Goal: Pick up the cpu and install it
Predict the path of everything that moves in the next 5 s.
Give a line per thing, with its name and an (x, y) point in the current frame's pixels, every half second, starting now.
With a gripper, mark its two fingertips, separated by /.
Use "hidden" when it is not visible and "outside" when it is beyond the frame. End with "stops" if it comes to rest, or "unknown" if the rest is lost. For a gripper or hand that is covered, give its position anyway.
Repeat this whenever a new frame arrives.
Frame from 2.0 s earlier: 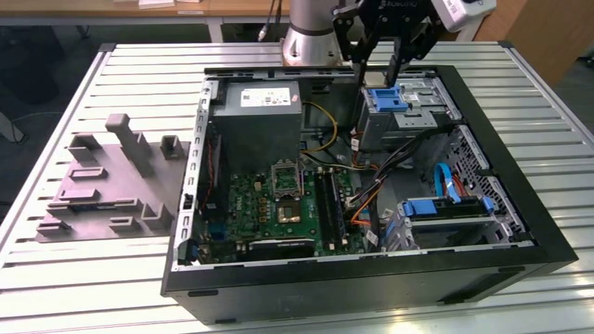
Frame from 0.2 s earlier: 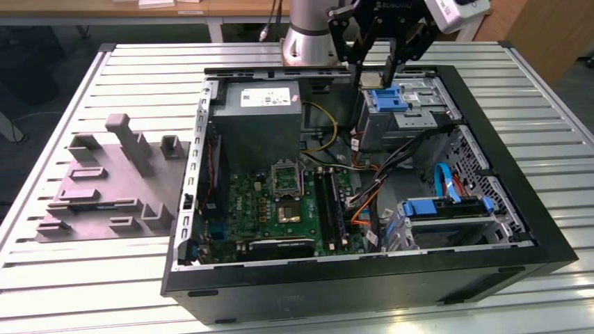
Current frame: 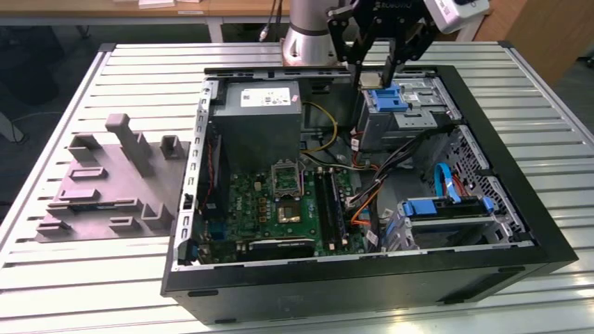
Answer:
square silver CPU chip: (370, 80) (368, 80) (367, 80) (366, 81) (363, 81) (361, 81) (360, 81) (358, 81) (358, 81) (354, 81) (353, 81)
gripper: (385, 82)/(358, 83) (384, 82)/(356, 84) (383, 82)/(355, 84) (380, 82)/(353, 84) (378, 83)/(351, 84) (377, 83)/(349, 84) (375, 83)/(347, 84) (373, 83)/(346, 84) (373, 83)/(346, 84) (368, 83)/(341, 84) (368, 83)/(340, 84)

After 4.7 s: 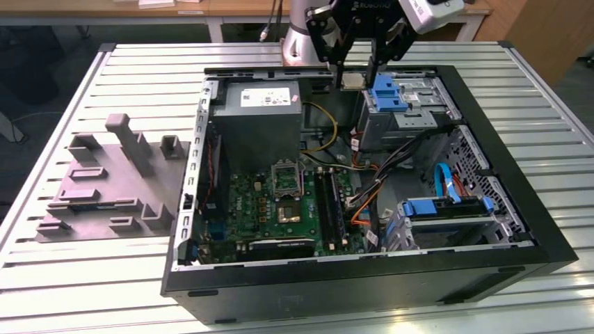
square silver CPU chip: (353, 81) (353, 81) (351, 81) (348, 82) (345, 82) (340, 87) (335, 93) (331, 98) (329, 99) (326, 100) (324, 101)
gripper: (368, 83)/(341, 84) (368, 83)/(340, 84) (368, 83)/(340, 84) (367, 84)/(339, 85) (361, 85)/(333, 86) (354, 88)/(326, 90) (353, 96)/(324, 97) (346, 102)/(317, 103) (339, 106)/(311, 107) stops

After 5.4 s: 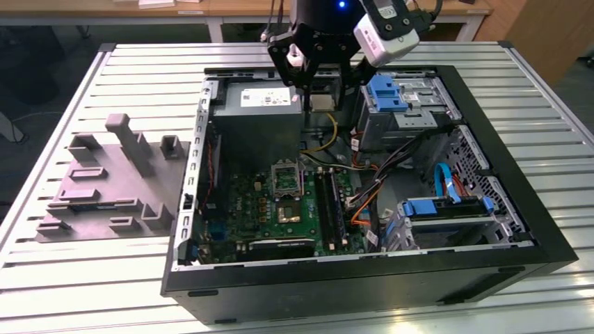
square silver CPU chip: (322, 102) (322, 102) (320, 107) (318, 113) (315, 116) (313, 118) (309, 120) (306, 128) (303, 139) (297, 145) (294, 151)
gripper: (338, 107)/(310, 108) (338, 107)/(310, 108) (337, 110)/(309, 111) (334, 116)/(306, 117) (331, 122)/(303, 123) (328, 122)/(300, 123) (323, 125)/(295, 126) (323, 132)/(295, 135) (319, 143)/(291, 146) (311, 149)/(283, 151) (311, 157)/(284, 159)

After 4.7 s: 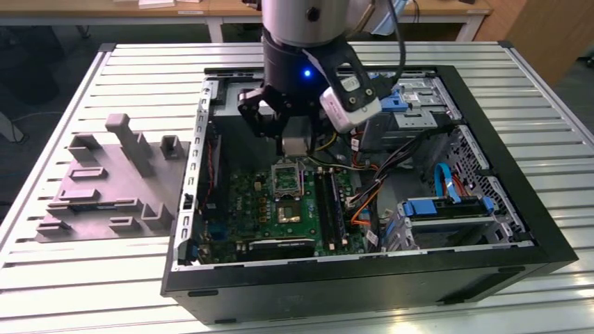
square silver CPU chip: (294, 147) (294, 154) (295, 161) (295, 169) (295, 176) (295, 182) (295, 186) (295, 189) (295, 192) stops
gripper: (311, 151)/(283, 154) (311, 160)/(284, 162) (311, 165)/(284, 167) (312, 173)/(285, 175) (312, 182)/(285, 184) (312, 187)/(286, 189) (312, 191)/(286, 192) (312, 194)/(286, 196) (311, 197)/(286, 199) stops

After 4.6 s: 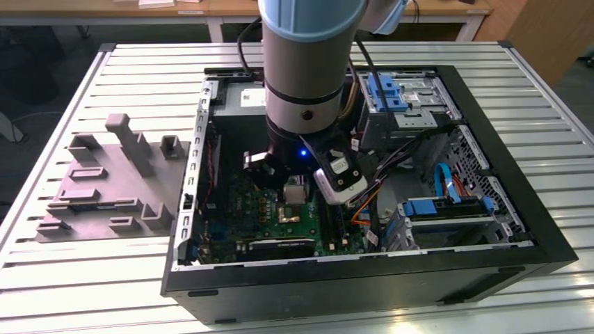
square silver CPU chip: (294, 194) (294, 195) (293, 197) (293, 198) (293, 200) (292, 202) (290, 205) stops
gripper: (311, 200)/(286, 201) (311, 200)/(286, 201) (310, 200)/(285, 202) (309, 202)/(285, 203) (309, 204)/(285, 206) (308, 207)/(285, 209) (305, 210)/(282, 212) (305, 212)/(282, 214) stops

